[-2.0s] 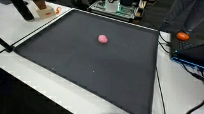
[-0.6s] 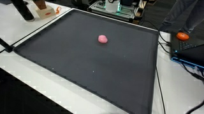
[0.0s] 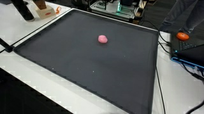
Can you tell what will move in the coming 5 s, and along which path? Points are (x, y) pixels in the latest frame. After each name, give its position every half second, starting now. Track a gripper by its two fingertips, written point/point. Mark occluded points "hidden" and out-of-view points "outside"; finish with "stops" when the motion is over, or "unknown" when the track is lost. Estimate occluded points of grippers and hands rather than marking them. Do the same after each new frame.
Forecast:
gripper: (90, 9)/(104, 10) (92, 21)/(107, 22) (93, 28)/(108, 31) (97, 35)/(112, 36) (106, 40)/(119, 37) (114, 42)/(123, 36) (115, 42)/(123, 34) (113, 39)/(121, 31) (112, 39)/(120, 31) (109, 41)/(119, 36) (102, 44)/(114, 41)

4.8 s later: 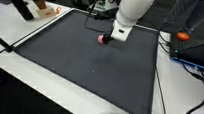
gripper: (105, 43)/(117, 39) (93, 44)/(107, 44) (84, 41)/(97, 45) (84, 34)/(93, 40) (86, 28)/(92, 34) (89, 25)/(91, 32) (90, 24)/(92, 32) (90, 24)/(92, 31) (92, 22)/(97, 28) (93, 19)/(104, 23) (96, 17)/(110, 19)

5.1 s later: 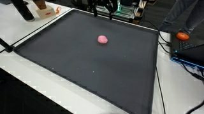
gripper: (96, 17)/(110, 19) (101, 21)/(114, 24) (101, 28)/(114, 31) (99, 33)/(110, 37) (98, 35)/(109, 40) (100, 38)/(105, 40) (102, 39)/(103, 40) (101, 39)/(102, 40) (100, 38)/(103, 40) (98, 34)/(107, 38) (98, 29)/(109, 33)

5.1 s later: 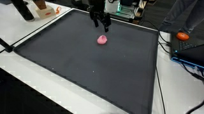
gripper: (97, 27)/(107, 32) (93, 23)/(97, 29) (91, 22)/(92, 28) (93, 22)/(92, 28) (94, 24)/(92, 30) (93, 25)/(92, 31) (92, 29)/(90, 35) (89, 33)/(91, 40) (91, 37)/(98, 43) (96, 41)/(108, 45) (103, 44)/(117, 44)

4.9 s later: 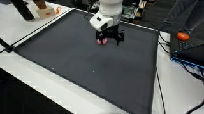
gripper: (102, 43)/(116, 45) (109, 43)/(122, 41) (111, 41)/(121, 37) (111, 40)/(118, 33) (111, 37)/(117, 31) (112, 37)/(118, 30) (111, 38)/(117, 31) (108, 41)/(115, 34) (104, 44)/(115, 40) (95, 43)/(108, 42) (86, 39)/(99, 42)

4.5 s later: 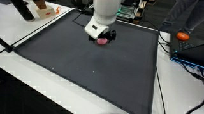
gripper: (94, 42)/(108, 42) (86, 39)/(99, 41) (84, 35)/(93, 40) (87, 32)/(92, 38) (90, 31)/(91, 37) (93, 29)/(92, 35) (93, 29)/(93, 35) (94, 26)/(95, 33) (98, 23)/(99, 30) (101, 24)/(102, 33) (101, 31)/(102, 39)

